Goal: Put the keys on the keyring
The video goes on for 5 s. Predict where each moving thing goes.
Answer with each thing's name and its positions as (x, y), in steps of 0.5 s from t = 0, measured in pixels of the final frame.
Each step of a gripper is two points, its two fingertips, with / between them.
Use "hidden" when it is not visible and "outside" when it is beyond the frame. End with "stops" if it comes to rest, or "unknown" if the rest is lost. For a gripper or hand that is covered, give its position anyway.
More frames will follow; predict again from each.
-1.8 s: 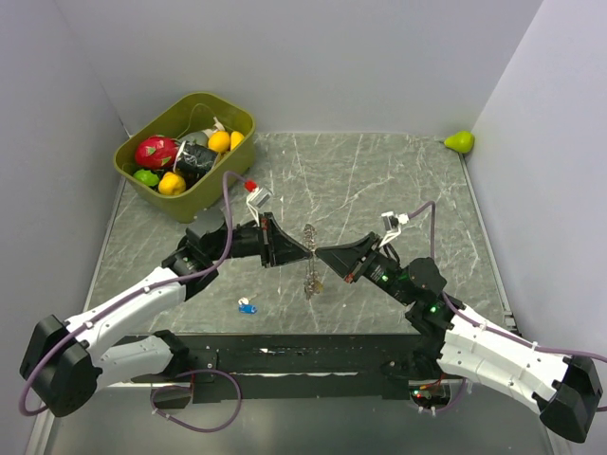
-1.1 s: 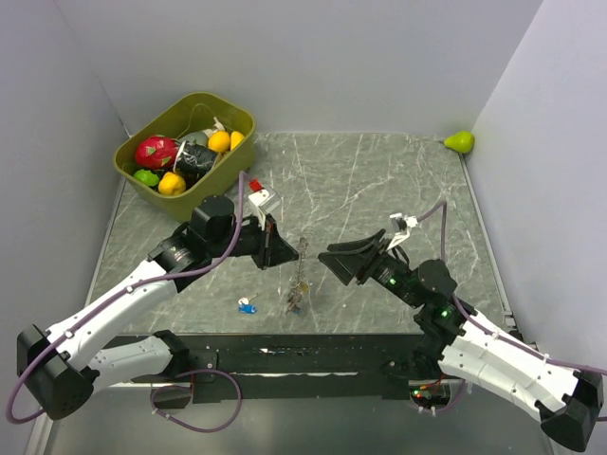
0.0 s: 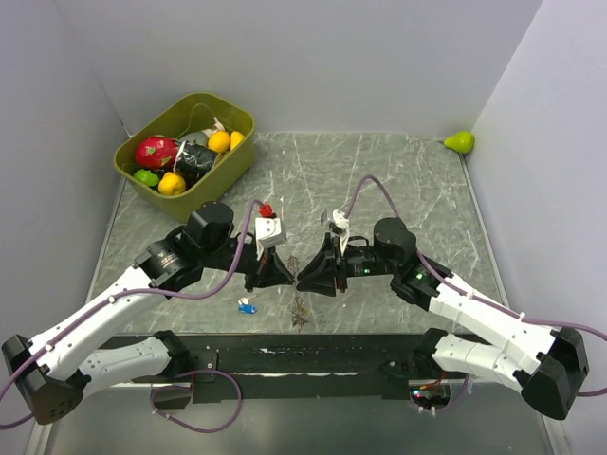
large metal keyring with tagged keys: (297, 292) (298, 293) (302, 290) (315, 275) (324, 266) (327, 269) (327, 271) (327, 268) (325, 274) (316, 290) (295, 304)
robot's left gripper: (293, 280)/(293, 280) (295, 281)/(295, 282) (301, 255)/(304, 266) (302, 250)/(302, 258) (317, 255)/(316, 262) (324, 252)/(323, 258) (327, 253)/(327, 254) (329, 254)/(329, 254) (326, 255)/(326, 255) (318, 253)/(318, 253) (304, 264)/(304, 264)
robot's right gripper: (296, 286)/(297, 277) (296, 283)/(296, 283) (306, 270)/(306, 270) (324, 256)/(324, 256) (331, 251)/(331, 251) (331, 251)/(331, 251) (332, 252)/(332, 252) (331, 251)/(331, 251) (329, 253)/(330, 249) (322, 261)/(325, 249) (317, 265)/(326, 249)

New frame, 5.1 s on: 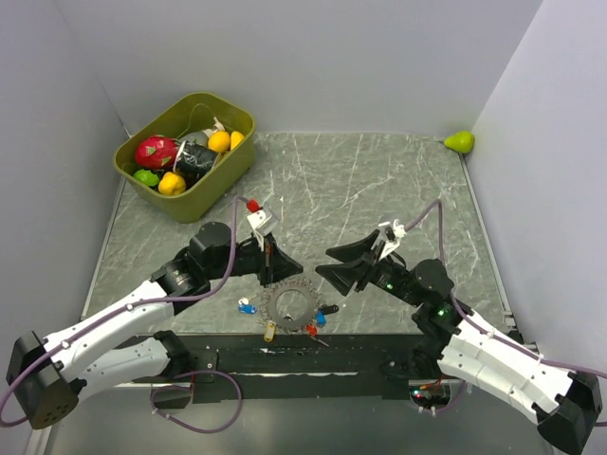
large metal keyring with tagged keys: (292, 306) (292, 306) (292, 306) (292, 306) (293, 308) (296, 311) (298, 305) (296, 286) (289, 280) (304, 285) (311, 279)
robot's left gripper: (302, 267)/(302, 267) (244, 263)/(257, 260) (223, 254)/(232, 245) (222, 246)/(232, 240) (222, 246)/(232, 241) (222, 248)/(232, 243) (225, 247)/(234, 244) (250, 248)/(256, 255) (279, 260)/(282, 269) (291, 262)/(292, 267) (299, 269)/(300, 276)
robot's right gripper: (315, 266)/(325, 251) (284, 302)/(297, 285) (259, 315)/(267, 304) (262, 319)/(270, 307) (264, 319)/(267, 313) (268, 315)/(268, 315) (277, 298)/(277, 298) (293, 267)/(293, 267) (300, 270)/(300, 270) (301, 269)/(301, 269) (308, 263)/(308, 263)

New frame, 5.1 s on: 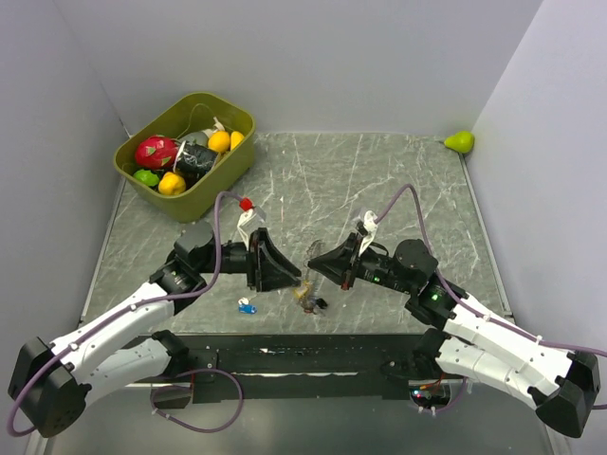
large metal keyring with tagged keys: (311, 277) (305, 280) (311, 286) (309, 288) (307, 289) (295, 285) (298, 292) (296, 291) (302, 292) stops
robot's left gripper: (300, 273)/(300, 282) (300, 279)/(299, 295) (302, 268)/(305, 279) (304, 266)/(305, 272) (308, 272)/(308, 272) (299, 271)/(299, 271) (296, 273)/(296, 273) (297, 274)/(297, 274) (298, 273)/(298, 275) (298, 270)/(300, 281) (302, 274)/(302, 276)
robot's right gripper: (309, 262)/(309, 262) (309, 263)/(309, 263) (308, 269)/(308, 269) (308, 271)/(308, 271) (310, 272)/(310, 272) (319, 272)/(330, 245) (307, 278)/(314, 256) (301, 280)/(303, 265) (300, 276)/(300, 276) (304, 276)/(304, 276) (305, 276)/(305, 276)

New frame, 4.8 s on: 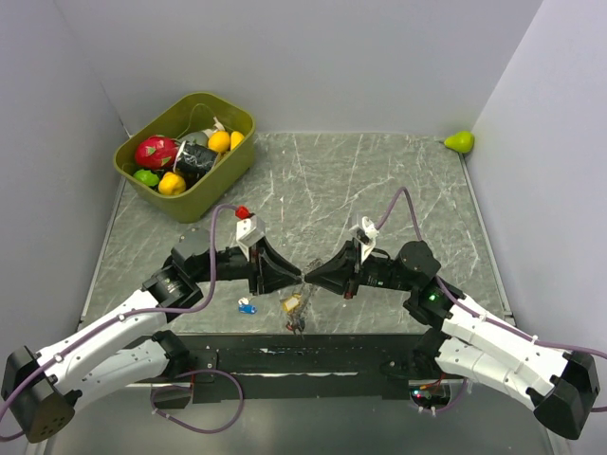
large metal keyring with tagged keys: (303, 294) (303, 290) (290, 289) (283, 272) (268, 249) (226, 236) (207, 228) (204, 228) (208, 227) (211, 231) (212, 234)
key with blue tag: (247, 306) (247, 306) (247, 306) (247, 306) (247, 306) (247, 306) hidden hidden (253, 307) (294, 292) (300, 291)
robot's left gripper: (300, 272)/(301, 279) (303, 276)/(303, 276) (290, 279)/(290, 279) (284, 273)/(284, 273) (261, 235)/(261, 235) (213, 217)/(213, 217) (196, 210)/(196, 210) (198, 212)/(198, 212) (198, 212)/(198, 212) stops
robot's right gripper: (305, 276)/(305, 276) (305, 276)/(305, 276) (320, 281)/(329, 248) (313, 275)/(325, 248) (303, 277)/(320, 258) (266, 302)/(282, 276) (237, 325)/(247, 299) (234, 315)/(239, 305) (251, 297)/(251, 297) (297, 284)/(297, 284) (304, 283)/(304, 283)

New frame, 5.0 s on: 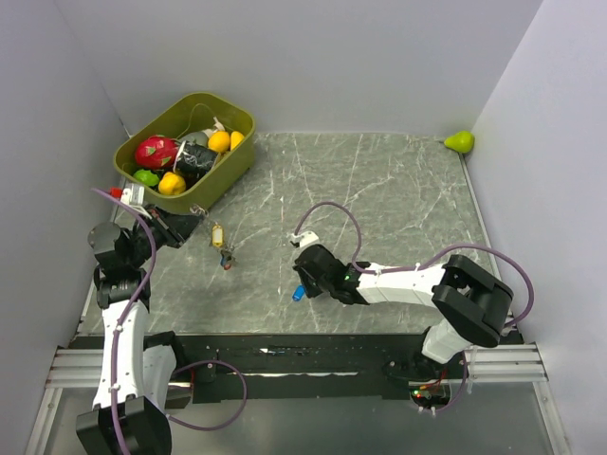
large metal keyring with tagged keys: (212, 234) (213, 234) (214, 234) (215, 235) (215, 235) (219, 237) (235, 246) (241, 254) (245, 257) (244, 256) (239, 250)
key with blue tag: (300, 291) (299, 292) (299, 293) (298, 294) (298, 293) (295, 284) (292, 282) (293, 290) (290, 290) stops
robot's left gripper: (201, 215)/(201, 215) (202, 215)/(202, 215) (203, 216)/(203, 216) (204, 217)/(204, 217) (205, 217)/(205, 217) (209, 219)/(209, 219) (232, 233)/(232, 233) (236, 237)/(236, 237) stops
robot's right gripper: (304, 283)/(304, 283) (300, 284)/(314, 276) (299, 288)/(309, 281) (297, 288)/(306, 281) (302, 286)/(304, 285) (301, 277)/(301, 277) (300, 275)/(300, 275) (298, 291)/(303, 288) (296, 293)/(306, 286) (296, 297)/(307, 288) (301, 289)/(301, 289)

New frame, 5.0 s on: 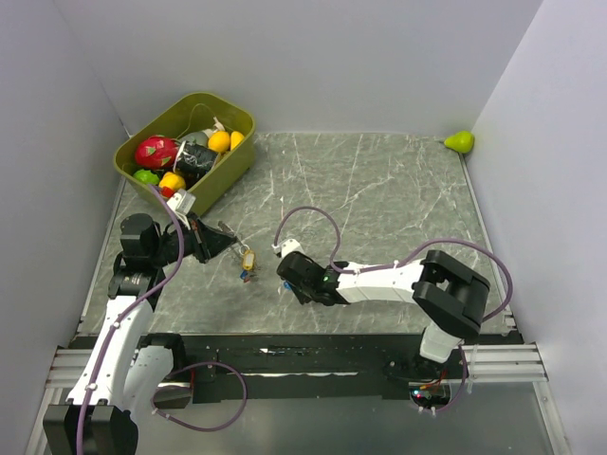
large metal keyring with tagged keys: (238, 249) (245, 256) (263, 274) (270, 292) (279, 297) (280, 295) (276, 292) stops
key with blue tag: (288, 285) hidden (307, 287) (307, 294) (294, 298) (280, 293) stops
robot's left gripper: (236, 238)/(236, 238) (236, 238)/(236, 238) (252, 253)/(252, 253) (269, 286)/(269, 286) stops
robot's right gripper: (301, 289)/(301, 289) (303, 282)/(303, 282) (306, 282)/(306, 282) (309, 288)/(309, 288) (294, 293)/(294, 293) (282, 287)/(282, 287) (277, 281)/(277, 281) (276, 280)/(276, 280) (277, 280)/(277, 280) (279, 282)/(279, 282) (282, 290)/(284, 279)

